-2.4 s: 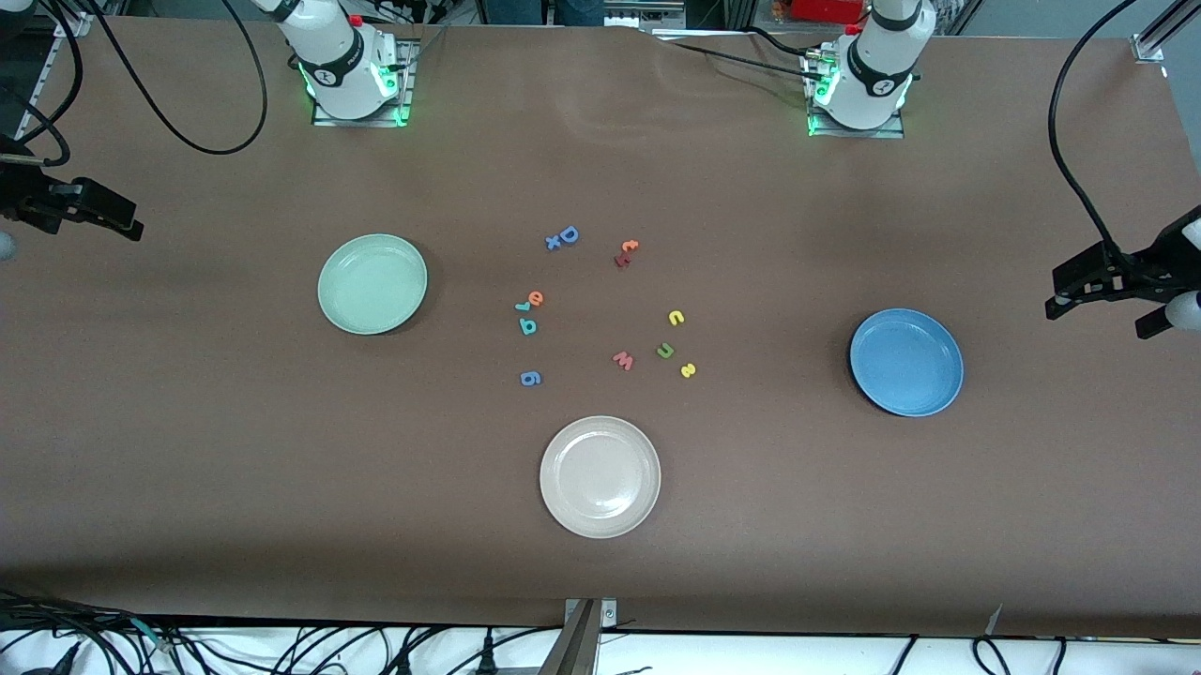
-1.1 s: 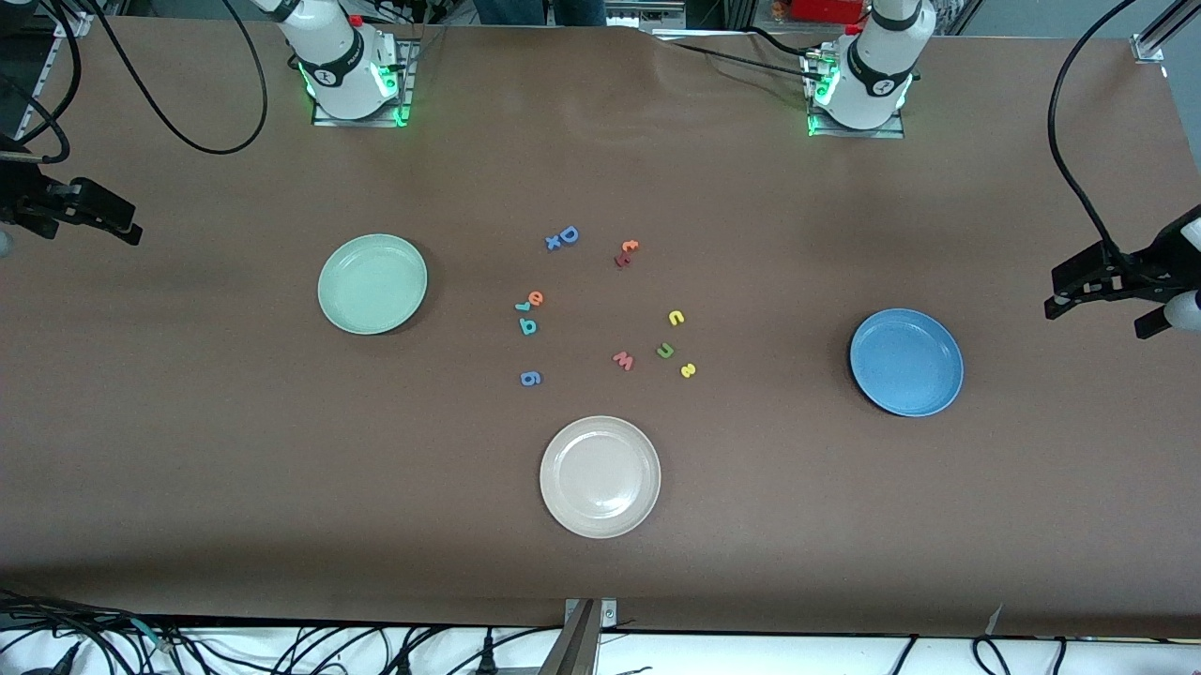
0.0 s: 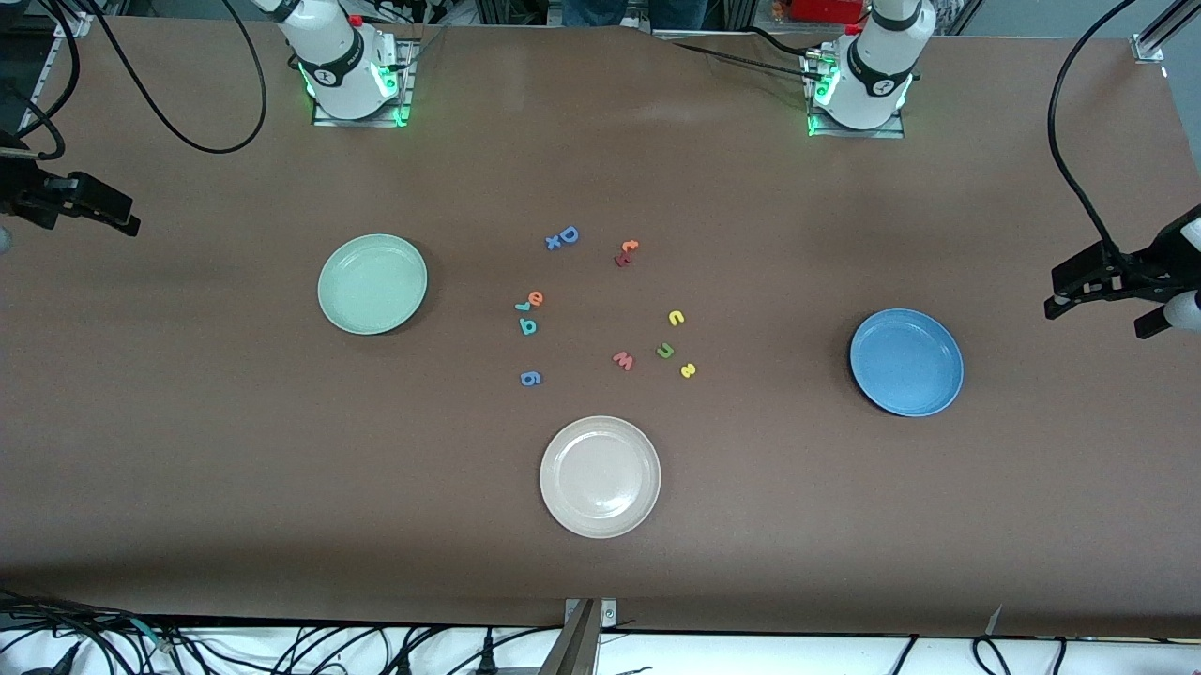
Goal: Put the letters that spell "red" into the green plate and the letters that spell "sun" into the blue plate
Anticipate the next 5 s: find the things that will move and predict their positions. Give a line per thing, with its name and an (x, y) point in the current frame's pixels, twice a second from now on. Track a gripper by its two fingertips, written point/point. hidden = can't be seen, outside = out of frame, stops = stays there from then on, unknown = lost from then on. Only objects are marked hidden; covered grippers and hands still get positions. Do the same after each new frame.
robot's left gripper: (1047, 312)/(1130, 329) (1046, 311)/(1129, 329) (1031, 302)/(1109, 320) (969, 293)/(1039, 314) (884, 289)/(948, 316) (776, 335)/(828, 358) (733, 347)/(787, 356) (713, 354)/(757, 383) (706, 358)/(741, 393) (693, 348)/(721, 380) (691, 349)/(718, 379)
robot's right gripper: (58, 222)/(134, 229) (82, 222)/(155, 228) (232, 272)/(298, 269) (381, 321)/(438, 317) (486, 323)/(536, 327) (505, 329)/(537, 332) (510, 328)/(537, 330) (514, 327)/(535, 329) (518, 328)/(532, 329) (457, 331)/(473, 332) (354, 310)/(369, 311)

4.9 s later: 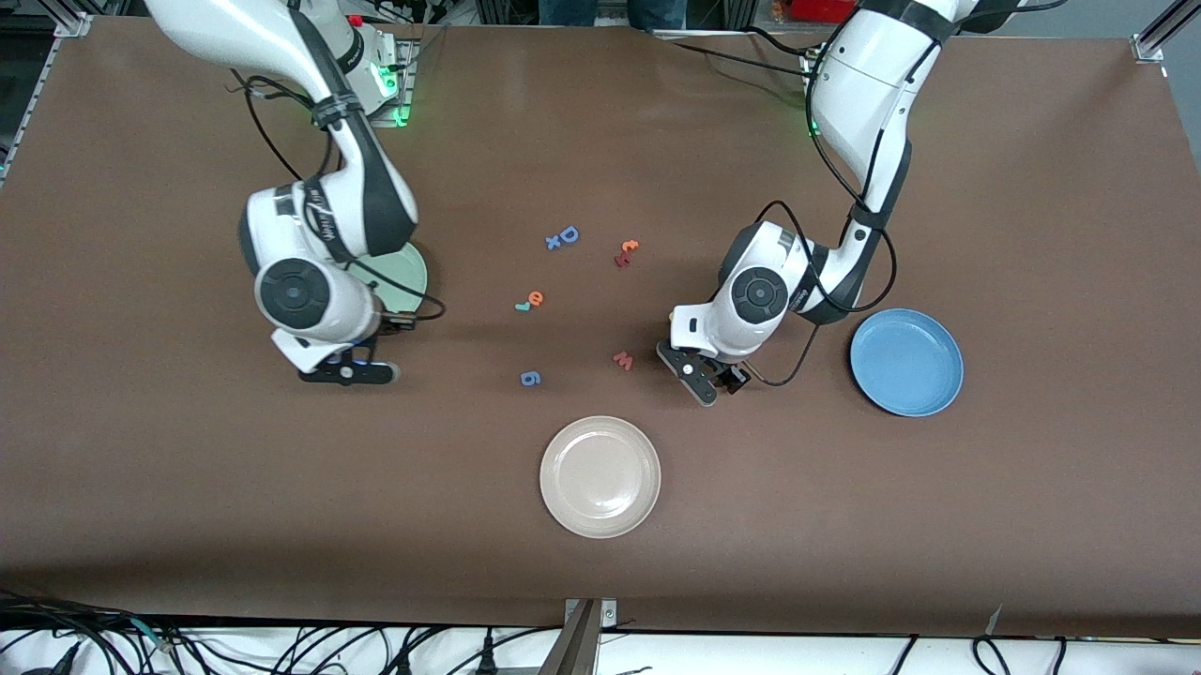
robot's left gripper: (691, 348)/(718, 379) (684, 355)/(711, 386) (682, 357)/(708, 387) (685, 367)/(695, 379) (707, 381)/(718, 392) (752, 386)/(764, 396) (815, 370)/(829, 377) (858, 356)/(872, 363) (876, 349)/(890, 356) (859, 352)/(899, 373) (784, 331)/(828, 355)
robot's right gripper: (371, 324)/(387, 325) (362, 280)/(376, 281) (357, 276)/(387, 278) (409, 275)/(456, 294) (492, 288)/(526, 315) (515, 300)/(535, 318) (527, 294)/(547, 312) (526, 294)/(545, 311) (530, 298)/(540, 307) (521, 296)/(532, 305) (454, 292)/(468, 299)

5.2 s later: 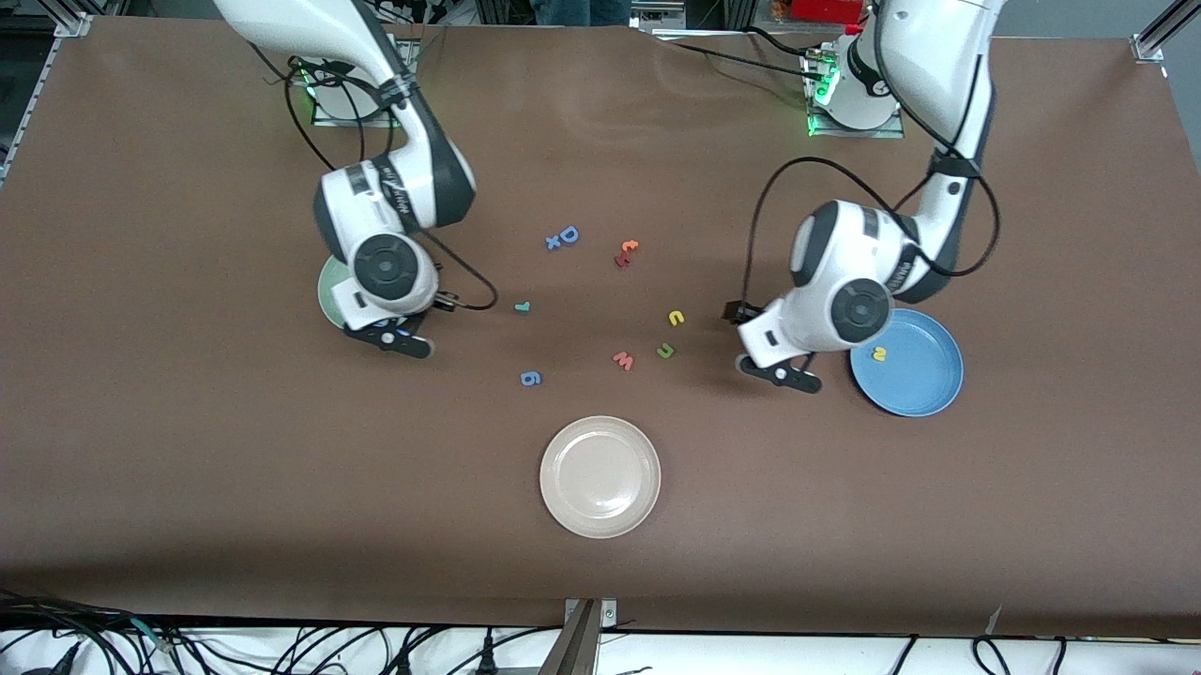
robot's left gripper: (736, 316)/(783, 332) (688, 305)/(737, 302) (671, 319)/(716, 304) (665, 317)/(708, 304) (671, 322)/(711, 307) (664, 320)/(702, 306) (665, 319)/(694, 309) (673, 317)/(687, 312) (764, 351)/(778, 350) (890, 369)/(904, 375) (918, 366)/(930, 373)
robot's right gripper: (409, 293)/(424, 298) (371, 278)/(386, 282) (374, 273)/(389, 277) (369, 276)/(399, 282) (411, 281)/(448, 297) (497, 298)/(524, 321) (508, 309)/(528, 329) (517, 302)/(533, 319) (517, 301)/(531, 316) (519, 300)/(522, 303) (466, 298)/(470, 301)

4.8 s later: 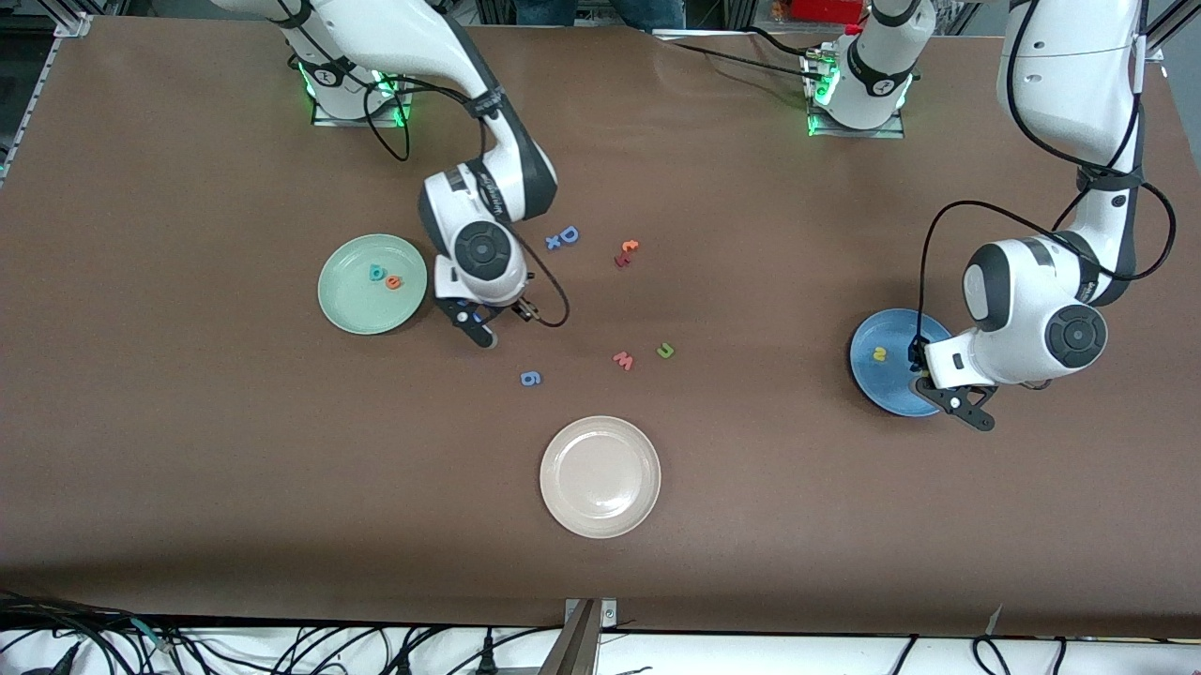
robot's left gripper: (915, 365)/(927, 372) (912, 365)/(929, 376) (859, 353)/(904, 379) (747, 328)/(796, 343) (695, 318)/(743, 337) (654, 332)/(697, 356) (650, 341)/(690, 365) (652, 335)/(689, 361) (659, 341)/(682, 357) stops
robot's right gripper: (506, 298)/(509, 301) (407, 294)/(412, 297) (349, 300)/(355, 303) (330, 292)/(370, 311) (300, 293)/(353, 311) (212, 263)/(276, 275) (134, 252)/(207, 262) (67, 222)/(138, 233) (100, 223)/(174, 228) (78, 226)/(151, 235) (74, 228)/(146, 237)

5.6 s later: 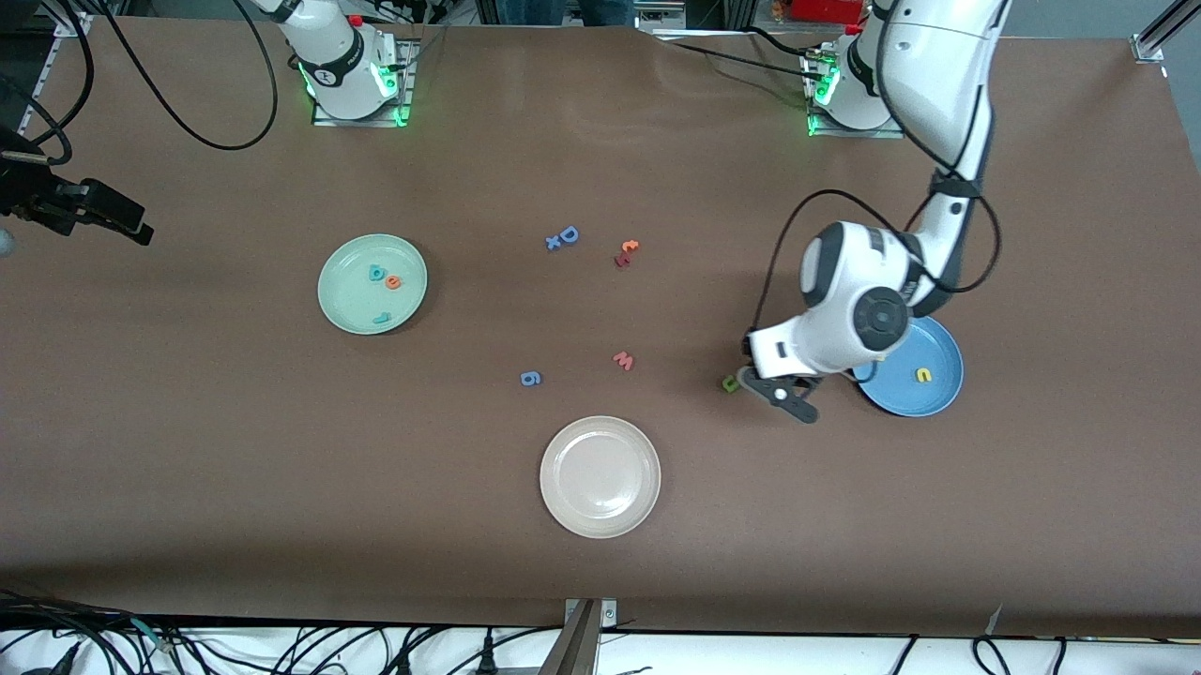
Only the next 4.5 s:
robot's left gripper: (752, 359)/(768, 370) (825, 363)/(841, 376) (757, 346)/(790, 367) (732, 358)/(765, 386) (723, 364)/(751, 394) (729, 370)/(756, 400) (730, 372)/(754, 400) (731, 377)/(748, 397) (736, 385)/(746, 396) (767, 392)/(778, 402)

